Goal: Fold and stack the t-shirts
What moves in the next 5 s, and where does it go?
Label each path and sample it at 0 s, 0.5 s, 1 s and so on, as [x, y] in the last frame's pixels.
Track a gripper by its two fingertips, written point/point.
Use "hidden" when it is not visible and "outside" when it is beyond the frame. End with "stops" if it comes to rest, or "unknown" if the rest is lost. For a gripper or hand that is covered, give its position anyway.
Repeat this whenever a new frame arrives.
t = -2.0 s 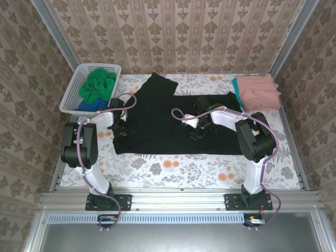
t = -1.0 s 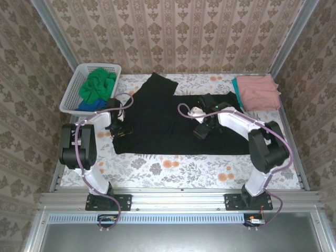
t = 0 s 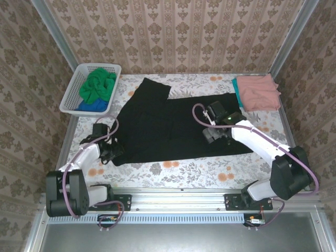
black t-shirt: [175, 126] [175, 126] [175, 126] [175, 126] [175, 126] [175, 126] [174, 128] [174, 135] [175, 140] stops
robot's left gripper: [114, 155]/[120, 152] [120, 112]/[131, 109] [137, 86]/[146, 85] [135, 90]/[142, 86] [138, 93]/[143, 91] [125, 102]/[136, 99] [130, 149]/[140, 147] [120, 161]/[131, 158] [116, 153]/[128, 150] [130, 92]/[143, 91] [139, 91]/[148, 90]
robot's right gripper: [211, 135]/[228, 124] [221, 97]/[235, 95] [219, 97]/[231, 97] [219, 99]/[224, 99] [217, 103]/[224, 104] [204, 117]/[222, 118] [198, 148]/[216, 147] [197, 155]/[216, 156] [204, 154]/[223, 156] [220, 108]/[237, 112] [226, 109]/[240, 113]

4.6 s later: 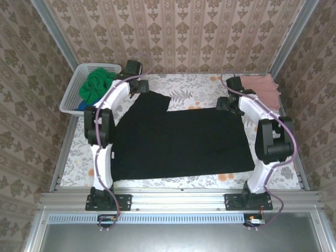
black t-shirt: [177, 141] [177, 141] [177, 141] [177, 140] [177, 140] [177, 140] [177, 139] [178, 144] [180, 149] stops
robot's left gripper: [133, 89]/[145, 88] [139, 90]/[147, 89] [143, 89]/[145, 88] [147, 89]/[147, 89] [144, 78]/[144, 78] [142, 80]/[142, 80] [139, 82]/[139, 82] [129, 115]/[129, 115] [125, 126]/[125, 126] [124, 139]/[124, 139] [121, 141]/[122, 141]
robot's right gripper: [221, 107]/[237, 110] [225, 109]/[239, 113] [226, 110]/[239, 113] [227, 109]/[239, 113] [228, 104]/[239, 107] [232, 105]/[235, 106] [237, 102]/[238, 102] [239, 117]/[239, 117] [246, 114]/[246, 115] [245, 133]/[245, 133] [248, 131]/[250, 132]

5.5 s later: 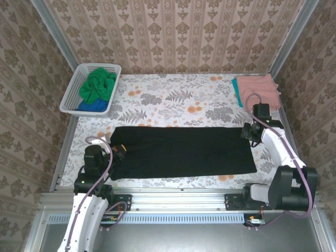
robot's left gripper: [123, 147]/[123, 147] [127, 147]/[127, 147] [125, 142]/[125, 142] [126, 148]/[126, 147] [130, 159]/[133, 159] [137, 144]/[145, 145] [147, 145]/[152, 145] [148, 141]/[152, 142] [147, 147]/[153, 148] [147, 146]/[148, 146] [152, 151]/[152, 151]
robot's right gripper: [246, 134]/[253, 137] [242, 141]/[248, 143] [231, 133]/[236, 135] [194, 144]/[201, 142] [185, 142]/[191, 138] [205, 133]/[213, 131] [215, 132]/[225, 132] [215, 133]/[224, 133] [213, 135]/[223, 135] stops

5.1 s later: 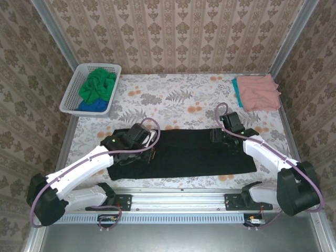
black t-shirt: [182, 153] [182, 154] [182, 153] [183, 151] [183, 150] [183, 150] [183, 150] [183, 150] [182, 150] [180, 141] [177, 134]
robot's left gripper: [151, 154]/[152, 154] [151, 163]/[155, 164] [146, 152]/[157, 154] [135, 143]/[145, 141] [150, 144]/[163, 147] [162, 155]/[164, 156] [160, 155]/[162, 157] [153, 153]/[166, 158] [128, 152]/[142, 150] [131, 127]/[144, 124] [134, 106]/[150, 103]
robot's right gripper: [214, 135]/[224, 136] [213, 136]/[224, 137] [225, 136]/[235, 138] [230, 133]/[240, 137] [231, 134]/[242, 138] [230, 135]/[241, 139] [230, 135]/[241, 139] [221, 135]/[233, 139] [219, 137]/[232, 139] [219, 135]/[231, 137] [204, 148]/[221, 148]

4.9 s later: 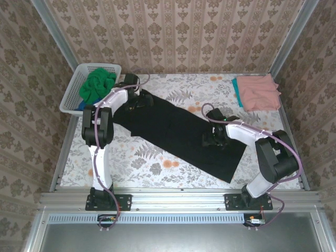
black t-shirt: [176, 133] [177, 135] [186, 134] [177, 133] [176, 134] [176, 134] [177, 135] [177, 135] [177, 135] [176, 133] [175, 130]
robot's left gripper: [134, 107]/[149, 104] [148, 106]/[162, 103] [160, 95]/[173, 92] [168, 89]/[180, 87] [166, 95]/[178, 94] [139, 92]/[153, 91] [132, 125]/[147, 123] [142, 127]/[158, 126] [149, 114]/[164, 113] [151, 105]/[166, 104] [153, 104]/[168, 103]
robot's right gripper: [207, 144]/[222, 144] [194, 155]/[212, 154] [200, 145]/[219, 144] [182, 157]/[199, 155] [170, 147]/[186, 144] [171, 140]/[173, 139] [175, 140]/[175, 140] [170, 145]/[174, 143] [177, 157]/[182, 156] [178, 160]/[182, 159] [188, 156]/[199, 155]

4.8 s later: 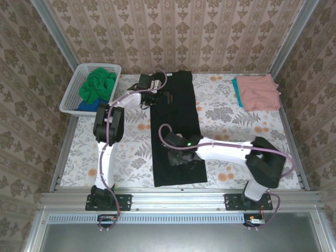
black t-shirt: [175, 130] [175, 130] [175, 130] [175, 130] [175, 129] [175, 129] [172, 113] [173, 108] stops
robot's left gripper: [156, 101]/[170, 100] [141, 114]/[157, 114] [145, 168]/[158, 170] [149, 179]/[159, 180] [154, 181]/[162, 182] [158, 181]/[158, 181] [150, 147]/[150, 147] [152, 110]/[152, 110] [151, 110]/[153, 109] [148, 107]/[152, 105] [150, 111]/[153, 110]
robot's right gripper: [174, 159]/[180, 157] [199, 166]/[210, 166] [200, 177]/[210, 177] [202, 179]/[210, 179] [204, 179]/[209, 179] [201, 177]/[201, 177] [195, 147]/[195, 147] [192, 109]/[192, 109] [191, 108]/[192, 108] [186, 106]/[193, 107] [190, 106]/[195, 107]

